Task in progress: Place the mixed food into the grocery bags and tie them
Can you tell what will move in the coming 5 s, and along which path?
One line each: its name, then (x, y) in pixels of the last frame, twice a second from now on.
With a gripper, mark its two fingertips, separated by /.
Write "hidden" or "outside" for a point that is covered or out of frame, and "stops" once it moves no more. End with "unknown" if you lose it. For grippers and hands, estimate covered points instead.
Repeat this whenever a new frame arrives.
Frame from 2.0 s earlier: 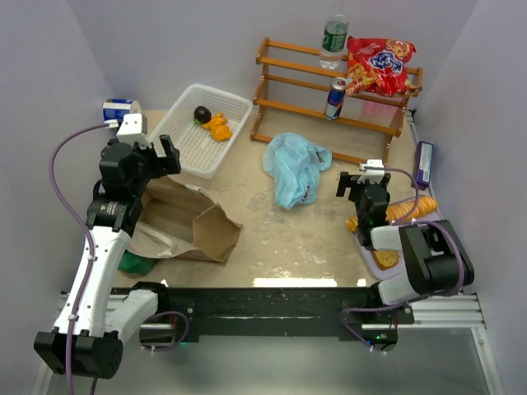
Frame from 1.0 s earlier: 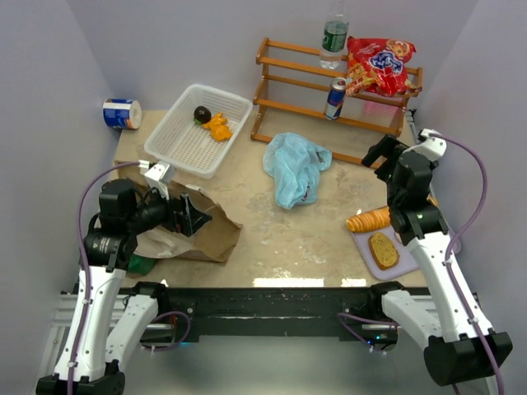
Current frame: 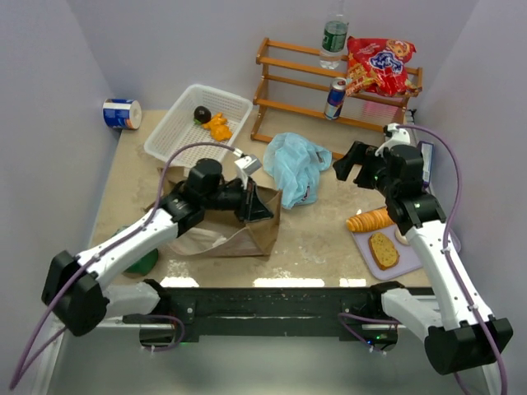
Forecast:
brown paper bag: (221, 216) (237, 211) (253, 206) (253, 204) (261, 200) (274, 193) (280, 191) stops
light blue plastic bag: (296, 168) (296, 164) (296, 160) stops
robot's left gripper: (273, 214)/(273, 214) (311, 184)/(322, 195) (225, 153)/(250, 165) (178, 168)/(210, 174) (209, 193)/(223, 198) (234, 179)/(234, 179) stops
robot's right gripper: (335, 164)/(362, 169) (335, 168)/(362, 172) (306, 184)/(331, 182) (283, 202)/(308, 200) (305, 193)/(308, 193) (301, 168)/(333, 166) (310, 98)/(341, 101) (325, 98)/(352, 104) (324, 98)/(349, 104) (326, 98)/(351, 103) (330, 99)/(347, 101)

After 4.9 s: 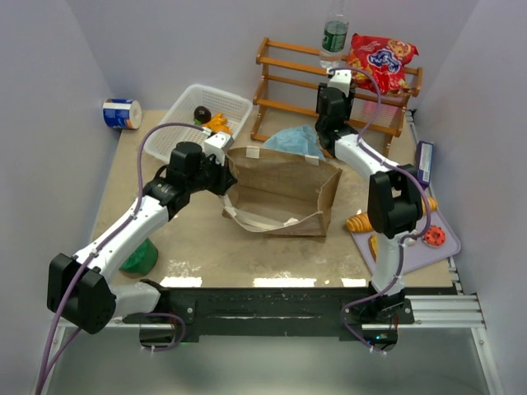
blue and silver can: hidden hidden (326, 102) (279, 126) hidden hidden hidden (284, 206) stops
robot's right gripper: (331, 98)/(347, 101) (329, 102)/(346, 103) (316, 103)/(334, 101) (269, 133)/(287, 122) (272, 187)/(286, 176) (277, 214)/(290, 203) (272, 215)/(293, 200) (263, 193)/(290, 177) (319, 84)/(355, 83) (339, 74)/(369, 65) (349, 82)/(375, 73)

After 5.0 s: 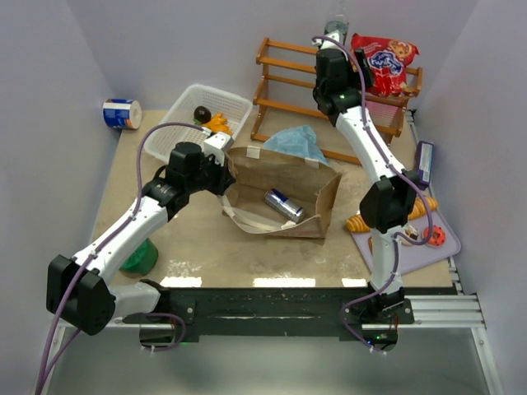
red snack packet: (380, 64) (386, 67) (398, 84) (354, 111) (310, 138) (266, 165) (273, 197) (276, 194) (273, 203) stops
robot's right gripper: (348, 82)/(375, 73) (372, 78)/(373, 78) (405, 73)/(405, 73) (374, 95)/(375, 95) (299, 130)/(299, 130) (281, 143)/(281, 142) (287, 175)/(287, 175) (288, 182)/(288, 182) (269, 202)/(271, 201) (263, 157)/(294, 150) (310, 78)/(339, 80)

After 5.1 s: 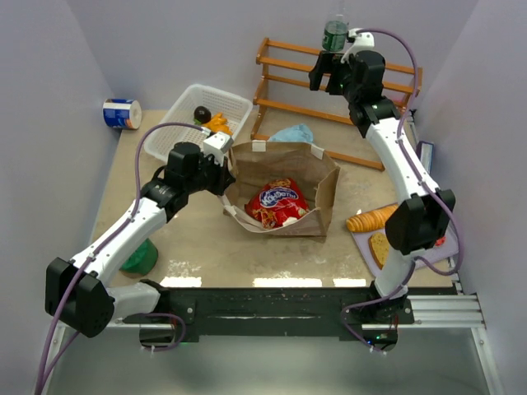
red snack packet: (277, 204) (277, 204) (277, 204) (277, 204) (277, 204) (277, 204) (276, 205) (275, 209) (273, 213) stops
clear water bottle: (334, 35) (334, 35) (334, 35) (334, 35) (337, 32) (343, 21) (299, 76) (287, 129) (275, 182) (276, 203) (280, 206)
robot's right gripper: (311, 73)/(340, 74) (311, 68)/(339, 66) (315, 62)/(341, 61) (319, 59)/(339, 59) (326, 59)/(331, 58) (339, 40)/(349, 38) (280, 120)/(288, 114) (275, 204)/(282, 199) (283, 229)/(291, 224) (297, 236)/(305, 232) (292, 239)/(308, 230)

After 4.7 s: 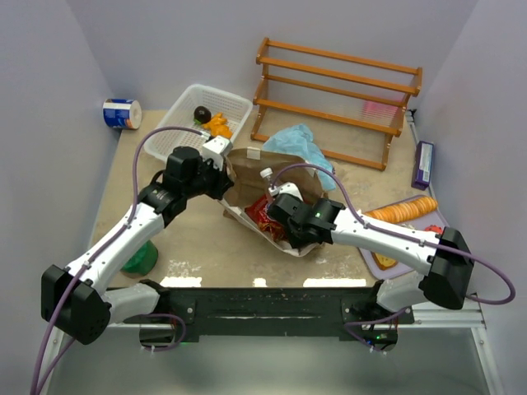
brown paper bag: (275, 198) (276, 197) (276, 196) (276, 194) (264, 192) (237, 196) (198, 197) (156, 196) (127, 195) (124, 195) (122, 194)
red snack packet: (274, 216) (276, 215) (278, 214) (277, 214) (268, 213) (242, 217) (202, 216) (157, 213) (128, 211) stops
clear water bottle: (280, 206) (280, 206) (280, 206) (280, 205) (267, 204) (240, 208) (197, 207) (149, 205) (118, 204) stops
robot's left gripper: (232, 182)/(232, 182) (231, 181)/(231, 181) (231, 181)/(231, 181) (231, 181)/(231, 181) (228, 166)/(228, 166) (189, 177)/(189, 177) (108, 175)/(108, 175) (64, 172)/(65, 171) (63, 143)/(91, 131) (215, 115)/(241, 125) (241, 153)/(261, 164)
robot's right gripper: (297, 238)/(305, 234) (281, 239)/(307, 222) (278, 207)/(309, 192) (310, 211)/(338, 205) (331, 187)/(331, 187) (284, 208)/(284, 208) (209, 217)/(210, 216) (145, 211)/(146, 211) (141, 212)/(164, 187) (251, 146)/(281, 135) (285, 168)/(310, 157)

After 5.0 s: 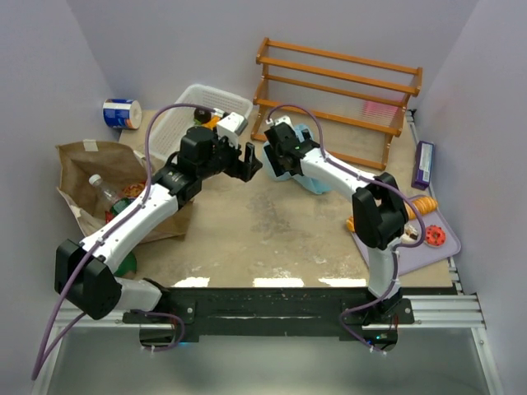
light blue plastic bag: (298, 160) (297, 154) (295, 148) (293, 154) (290, 166) (264, 169) (253, 169) (261, 172) (270, 174) (275, 179) (270, 183)
robot's left gripper: (242, 153)/(261, 164) (243, 149)/(262, 162) (236, 139)/(256, 159) (231, 136)/(246, 153) (250, 150)/(258, 163) (252, 160)/(252, 160) (246, 157)/(246, 157) (248, 157)/(248, 157) (265, 172)/(267, 173) (219, 134)/(239, 153) (216, 142)/(231, 168)
robot's right gripper: (286, 167)/(311, 156) (307, 167)/(310, 167) (305, 145)/(306, 145) (303, 161)/(303, 161) (296, 175)/(296, 175) (288, 180)/(307, 170) (283, 180)/(304, 177) (259, 176)/(277, 175) (269, 166)/(269, 166) (279, 172)/(279, 171) (283, 172)/(283, 172)

